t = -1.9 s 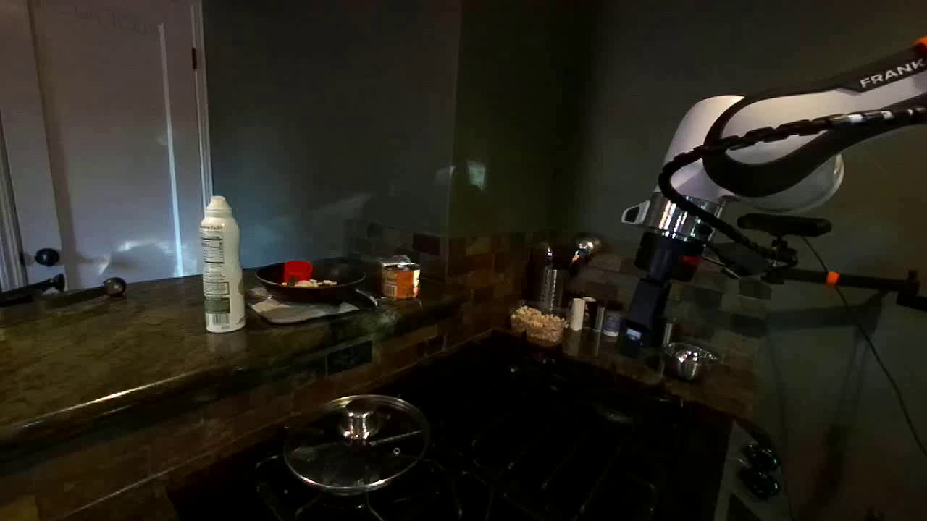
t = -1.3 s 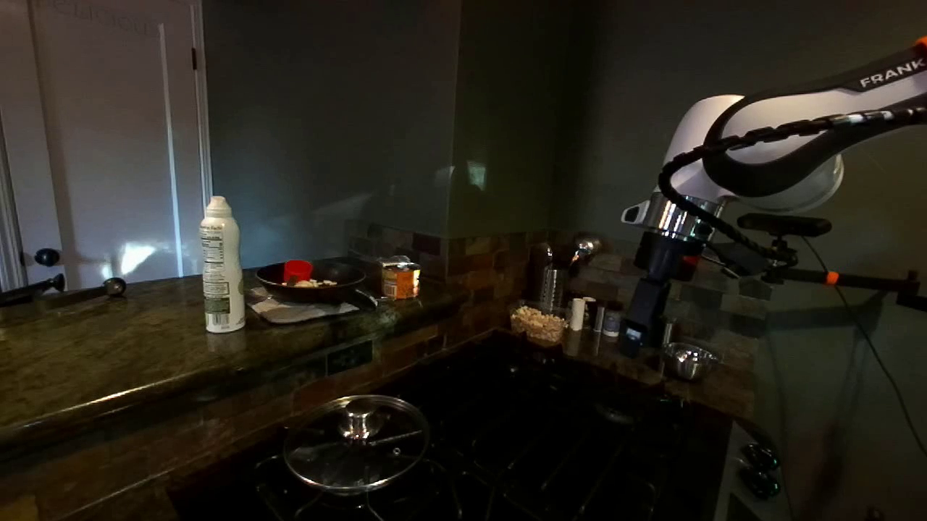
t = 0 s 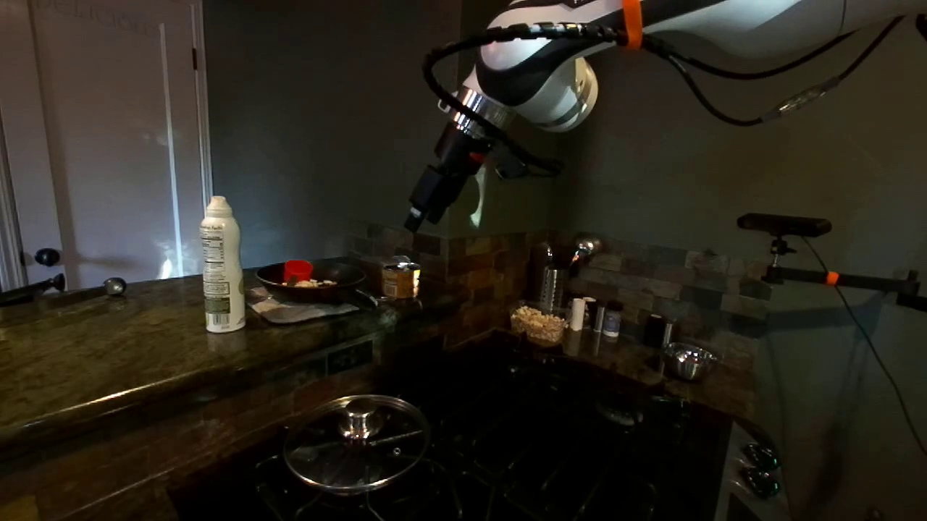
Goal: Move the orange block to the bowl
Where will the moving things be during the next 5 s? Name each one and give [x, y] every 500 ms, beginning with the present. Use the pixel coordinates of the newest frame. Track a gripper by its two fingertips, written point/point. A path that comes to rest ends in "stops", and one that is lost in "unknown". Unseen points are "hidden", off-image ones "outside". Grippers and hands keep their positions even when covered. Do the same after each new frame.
gripper: [431, 223]/[412, 231] [394, 214]/[362, 210] [346, 225]/[299, 210] [342, 240]/[293, 223] [327, 250]/[277, 229] [324, 273]/[282, 251] [329, 271]/[289, 249] [323, 270]/[284, 246] [304, 283]/[266, 257] [289, 289]/[265, 272] [297, 282]/[269, 263]

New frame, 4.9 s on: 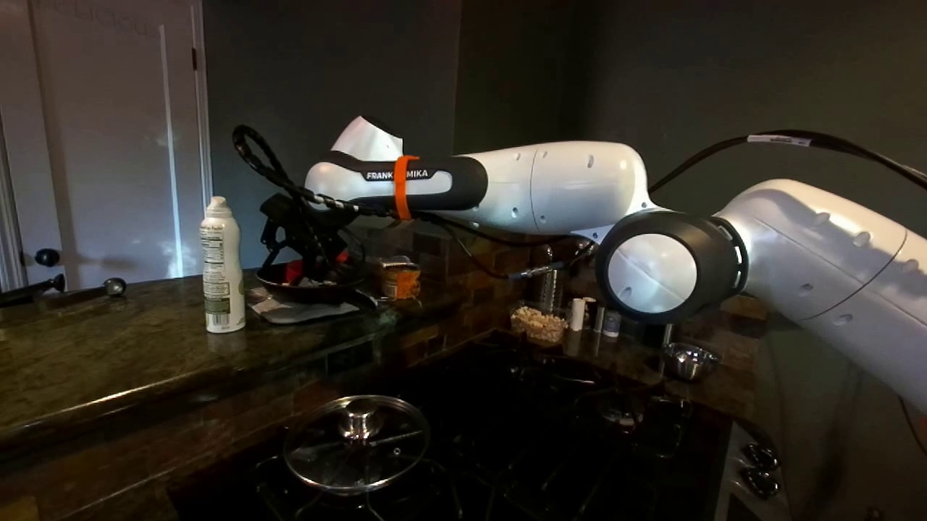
small red cup: [297, 272] [297, 272] [297, 272] [297, 272] [298, 272] [298, 272] [297, 272] [296, 263] [298, 220] [291, 186] [294, 190]
gripper: [296, 286]/[269, 267] [293, 274]/[263, 252] [297, 277]/[271, 260] [311, 264]/[286, 247] [307, 273]/[282, 259] [307, 282]/[282, 269] [293, 283]/[286, 280] [292, 279]/[290, 279] [287, 226]/[285, 225] [275, 187]/[274, 185] [276, 187]/[275, 186]

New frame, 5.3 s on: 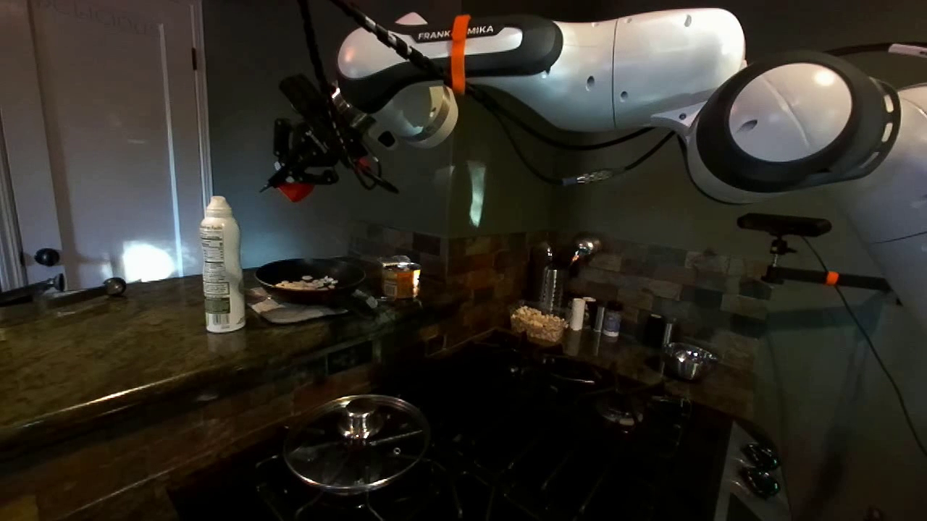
small red cup: [294, 190] [293, 187] [287, 184] [291, 196] [283, 206] [275, 262] [269, 325] [223, 402] [145, 518] hidden hidden
gripper: [276, 187]/[275, 185] [276, 186]/[275, 184] [270, 177]/[268, 176] [266, 199]/[264, 197] [273, 198]/[271, 197] [262, 261]/[260, 260] [277, 344]/[274, 342] [235, 395]/[230, 393] outside outside outside

